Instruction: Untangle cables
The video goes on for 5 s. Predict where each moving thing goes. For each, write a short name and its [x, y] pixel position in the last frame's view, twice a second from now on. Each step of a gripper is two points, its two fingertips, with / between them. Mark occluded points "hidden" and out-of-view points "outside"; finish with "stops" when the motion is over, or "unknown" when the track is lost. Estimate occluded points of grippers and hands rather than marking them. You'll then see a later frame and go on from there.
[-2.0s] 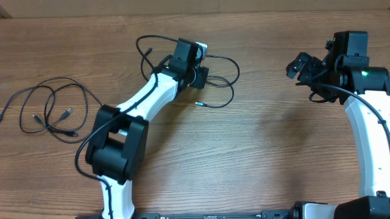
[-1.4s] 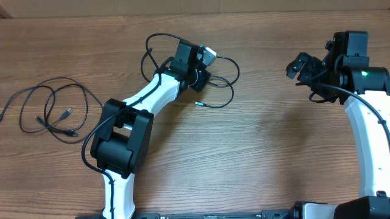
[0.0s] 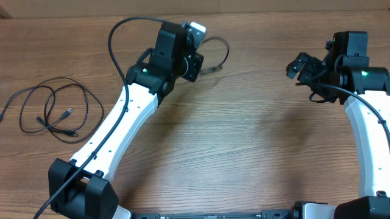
black cable with silver plugs: [186, 62] [163, 111] [163, 111] [161, 108] [161, 111] [161, 114] [155, 92] [110, 80] [79, 97] [127, 105] [178, 114]
robot's left gripper: [195, 54]/[195, 54] [160, 120]/[174, 118] [156, 116]/[170, 108] [162, 108]/[163, 107] [164, 110]/[187, 101] [153, 105]/[167, 95] [155, 65]/[155, 65] [69, 46]/[70, 46] [46, 85]/[46, 85] [136, 38]/[136, 38] [160, 92]/[181, 93]

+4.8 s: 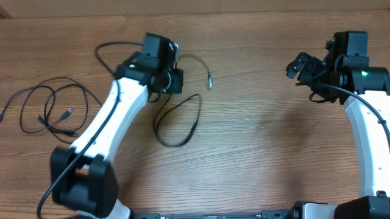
black cable with silver plugs: [179, 108] [175, 123] [175, 123] [175, 122] [175, 121] [174, 113] [176, 114] [182, 112] [188, 107] [182, 102] [175, 97]
robot's left gripper: [175, 83]/[175, 83] [167, 125]/[180, 127] [145, 154]/[153, 153] [143, 126]/[162, 123] [147, 146]/[152, 144] [162, 109]/[167, 109] [147, 138]/[156, 137] [165, 126]/[166, 126] [161, 133]/[170, 131] [173, 134]/[173, 134] [154, 108]/[154, 108]

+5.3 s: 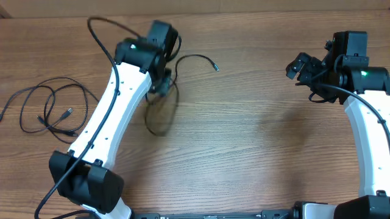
black cable with silver plugs: [171, 94] [200, 84] [195, 81] [187, 79] [182, 73] [168, 33] [74, 63] [62, 100] [59, 101] [57, 101] [56, 103]
robot's left gripper: [147, 87]/[147, 87] [176, 74]/[177, 74] [143, 72]/[174, 68] [181, 72]/[199, 75] [186, 75]/[195, 76] outside [65, 37]/[65, 37] [52, 91]/[53, 91] [45, 110]/[62, 99] [106, 83]/[131, 78] [106, 83]/[131, 78]

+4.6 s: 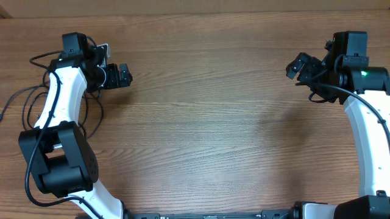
robot's left gripper: [106, 83]/[131, 78] [106, 83]/[131, 78] [102, 76]/[129, 72] [90, 71]/[121, 68] [120, 124]/[147, 123] [125, 145]/[152, 145] [118, 128]/[149, 132] stops
robot's right gripper: [289, 69]/[315, 85] [289, 69]/[315, 85] [289, 69]/[315, 85] [289, 69]/[315, 85] [289, 69]/[315, 85] [289, 69]/[315, 85] [289, 69]/[315, 85] [289, 69]/[315, 85] [292, 67]/[319, 83] [327, 94]/[360, 107] [307, 133]/[337, 131]

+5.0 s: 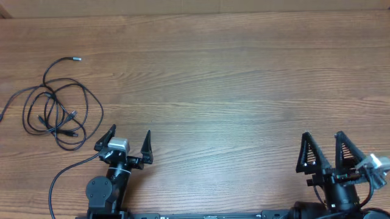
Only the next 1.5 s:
robot's right gripper: [307, 133]/[337, 131] [294, 123]/[327, 112] [277, 124]/[306, 121] [276, 126]/[308, 119]

